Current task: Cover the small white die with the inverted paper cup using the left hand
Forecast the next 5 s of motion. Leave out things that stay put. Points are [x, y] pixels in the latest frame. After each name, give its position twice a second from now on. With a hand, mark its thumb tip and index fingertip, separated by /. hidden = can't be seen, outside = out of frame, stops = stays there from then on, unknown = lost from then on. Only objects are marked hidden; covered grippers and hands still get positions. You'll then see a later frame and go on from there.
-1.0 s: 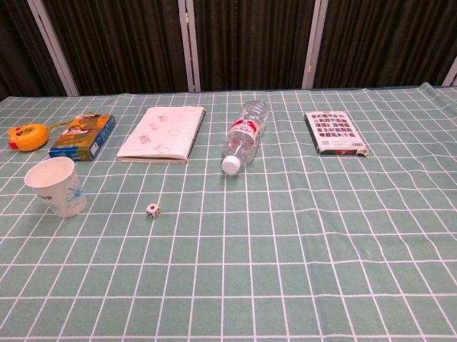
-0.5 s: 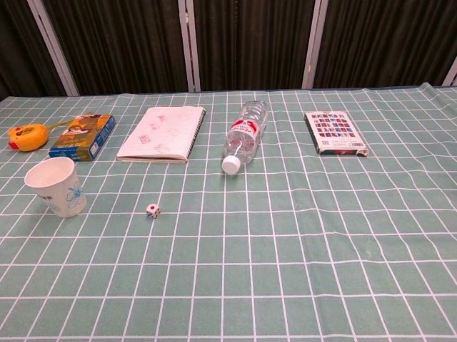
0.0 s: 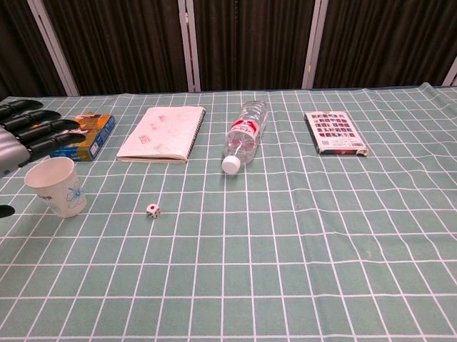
white paper cup with flower print: [59, 187] [59, 187] [61, 184] [61, 175] [61, 189] [59, 203] [57, 209] [56, 211] [57, 207] [73, 166] [119, 166]
left robot hand: [14, 211]/[85, 138] [37, 212]/[112, 165] [50, 200]/[94, 167] [57, 195]/[75, 158] [58, 209]/[75, 174] [54, 215]/[89, 139] [43, 240]/[103, 167] [49, 242]/[98, 186] [59, 234]/[87, 192] [86, 177]/[92, 140] [129, 168]/[127, 138]

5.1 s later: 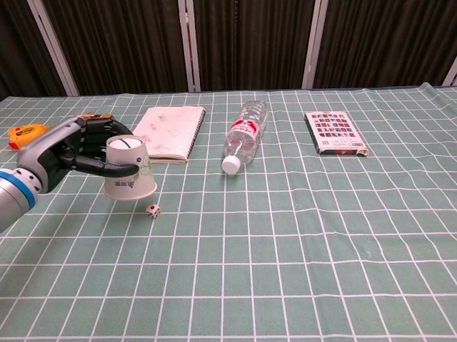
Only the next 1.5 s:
white paper cup with flower print: [129, 168] [145, 183] [150, 195] [150, 195]
left robot hand: [139, 169]/[135, 141] [153, 183]/[148, 145] [130, 181]/[125, 107] [51, 156]/[57, 60]

